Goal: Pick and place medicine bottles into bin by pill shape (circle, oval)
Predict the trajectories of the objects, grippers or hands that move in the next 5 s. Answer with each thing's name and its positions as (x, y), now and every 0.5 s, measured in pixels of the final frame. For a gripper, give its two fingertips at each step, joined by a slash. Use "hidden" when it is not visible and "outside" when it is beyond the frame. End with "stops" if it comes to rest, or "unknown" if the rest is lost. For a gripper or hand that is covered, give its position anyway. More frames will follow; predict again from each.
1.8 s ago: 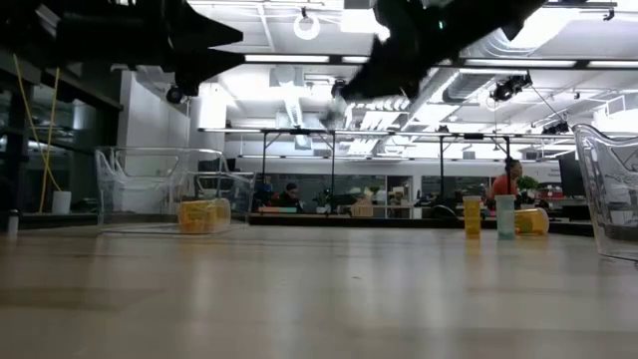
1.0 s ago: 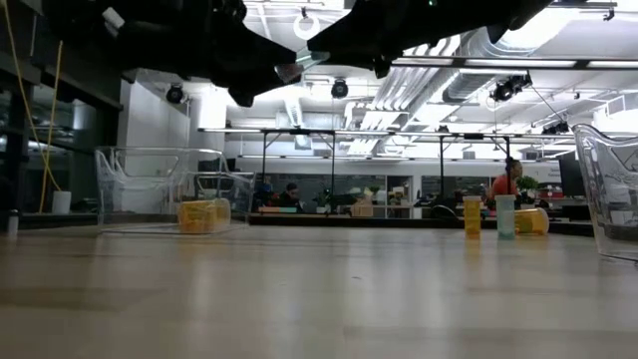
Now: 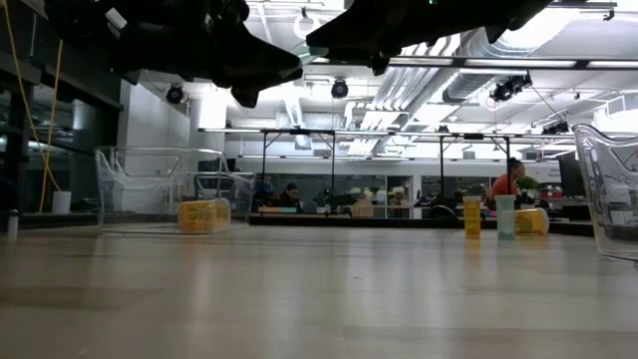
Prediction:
small teal pill bottle: (302, 58) (302, 57) (266, 62) (238, 72) (214, 96) (185, 153) (185, 187) (179, 206) (173, 220) stops
robot's left gripper: (307, 72)/(306, 65) (307, 71)/(307, 66) (273, 89)/(275, 84) (228, 62)/(228, 55) (208, 120)/(212, 114) (187, 165)/(193, 162) (187, 184)/(194, 182) (194, 172)/(207, 169) (245, 40)/(246, 25) stops
robot's right gripper: (309, 43)/(311, 50) (308, 36)/(311, 47) (329, 41)/(337, 51) (397, 28)/(401, 44) (398, 35)/(403, 51) (397, 37)/(403, 53) (397, 37)/(403, 53) (397, 37)/(403, 53) (397, 48)/(404, 63) (408, 110)/(421, 122) (447, 167)/(467, 171)

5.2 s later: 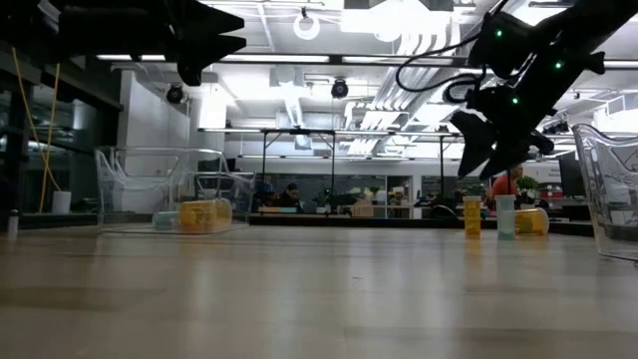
slim orange pill bottle: (473, 216) (473, 216) (472, 216) (454, 207) (367, 101) (362, 80) hidden hidden hidden hidden hidden
robot's left gripper: (245, 39)/(245, 25) (245, 41)/(246, 26) (245, 43)/(246, 29) (245, 43)/(246, 29) (246, 45)/(246, 30) (246, 48)/(246, 33) stops
robot's right gripper: (461, 176)/(481, 178) (454, 196)/(473, 195) (459, 201)/(472, 201) (444, 190)/(451, 190) (371, 82)/(373, 89) (369, 62)/(369, 69) (411, 54)/(407, 65) outside outside outside (566, 42)/(547, 61)

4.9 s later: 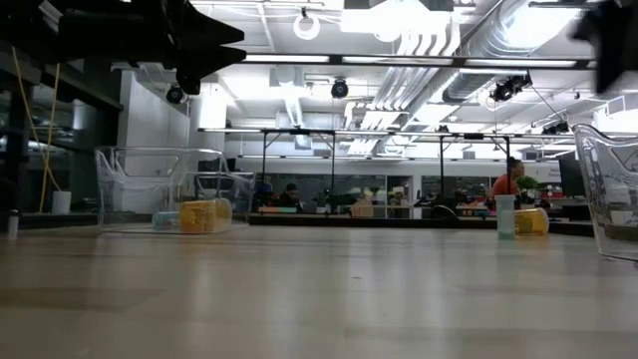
pale green pill bottle: (505, 217) (505, 217) (505, 217) (505, 217) (505, 217) (505, 217) (505, 217) (506, 217) (509, 217) (456, 175) (379, 103)
robot's right gripper: (625, 75)/(595, 94) (478, 108)/(478, 115) (399, 75)/(403, 83) (405, 95)/(411, 102) (477, 166)/(493, 167) (492, 192)/(510, 193) (492, 206)/(509, 205) (484, 204)/(500, 204) (497, 207)/(508, 206) (437, 176)/(444, 178) (374, 69)/(375, 76)

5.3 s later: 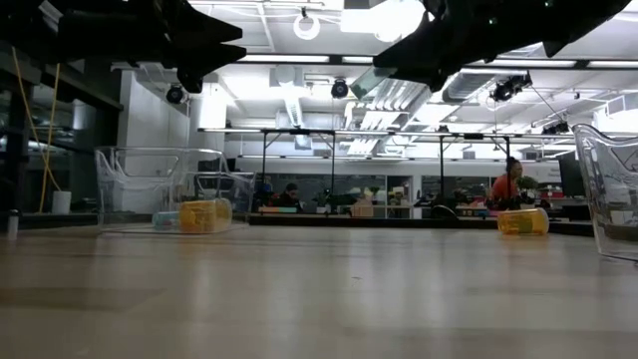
pale green pill bottle: (372, 79) (417, 43) (610, 18) hidden hidden hidden hidden hidden hidden hidden hidden
robot's left gripper: (247, 50)/(246, 36) (247, 51)/(246, 38) (247, 53)/(246, 38) (247, 53)/(246, 39) (247, 53)/(246, 39) (247, 53)/(246, 39) (247, 54)/(246, 40) (247, 57)/(246, 46) (247, 57)/(246, 45) (247, 55)/(246, 43) (224, 7)/outside
robot's right gripper: (374, 65)/(374, 72) (388, 19)/(383, 31) outside outside outside outside/(630, 139) (498, 100)/(495, 101) (394, 38)/(395, 52) (393, 41)/(394, 53) (393, 41)/(394, 53) (394, 47)/(395, 59)

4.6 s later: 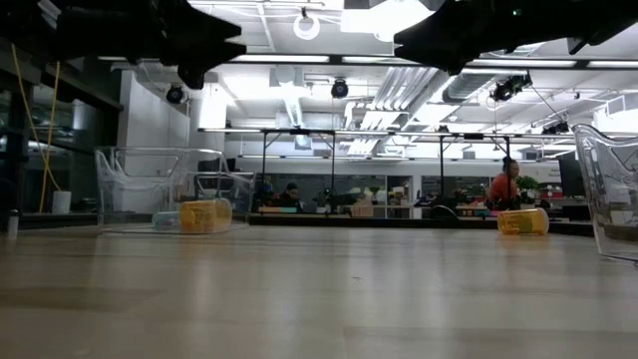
green pill bottle with white pills: hidden hidden hidden hidden hidden hidden hidden hidden (159, 39) (302, 33) (312, 49)
robot's left gripper: (248, 46)/(246, 33) (188, 19)/outside outside outside outside outside outside outside outside (303, 56)/(306, 52) (304, 48)/(305, 42)
robot's right gripper: (393, 41)/(394, 53) (394, 48)/(395, 60) (395, 52)/(396, 64) (395, 56)/(396, 66) (396, 62)/(397, 70) (395, 63)/(397, 71) (395, 64)/(397, 71) (395, 64)/(398, 72) (395, 65)/(398, 72) (396, 68)/(398, 76) (396, 61)/(396, 70)

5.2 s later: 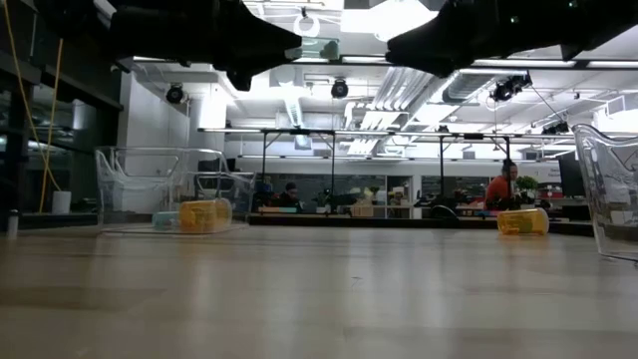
green pill bottle with white pills: (312, 49) (310, 55) (306, 52) (304, 65) (309, 65) (314, 56) (318, 51) (322, 47) (324, 45) (364, 40) (396, 31)
robot's left gripper: (304, 51)/(306, 44) (303, 53)/(305, 47) (304, 47)/(306, 40) (303, 55)/(306, 48) (299, 48)/(304, 41) (307, 45)/(311, 36) (312, 33)/(316, 24) (319, 37)/(324, 28) (319, 38)/(324, 29) (308, 53)/(317, 38) (259, 44)/(264, 29)
robot's right gripper: (387, 47)/(385, 58) (334, 61)/(337, 66) (320, 67)/(324, 71) (328, 74)/(329, 78) (329, 52)/(334, 59) (319, 58)/(326, 63) (318, 53)/(325, 59) (319, 52)/(323, 56) (320, 53)/(323, 56) (342, 57)/(344, 59) (400, 35)/(402, 40)

